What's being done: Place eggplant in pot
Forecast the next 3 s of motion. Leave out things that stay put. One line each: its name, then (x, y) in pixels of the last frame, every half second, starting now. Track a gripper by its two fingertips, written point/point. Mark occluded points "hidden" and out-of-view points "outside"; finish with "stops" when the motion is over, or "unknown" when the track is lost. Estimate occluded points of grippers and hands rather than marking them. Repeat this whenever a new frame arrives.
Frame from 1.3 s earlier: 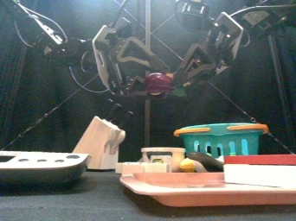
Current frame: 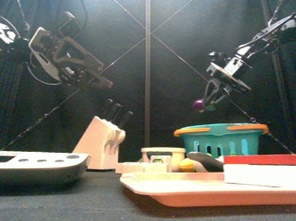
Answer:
purple toy eggplant: (203, 106) (186, 116) (164, 131) (156, 141) (155, 146) stops
left gripper: (102, 66)/(112, 85) (98, 70)/(108, 89) (96, 72)/(106, 91) stops
right gripper: (203, 104)/(206, 107) (187, 113)/(190, 116) (165, 128)/(169, 131) (158, 140)/(163, 142) (155, 143)/(165, 145) (154, 136)/(165, 141) (154, 131)/(164, 137)

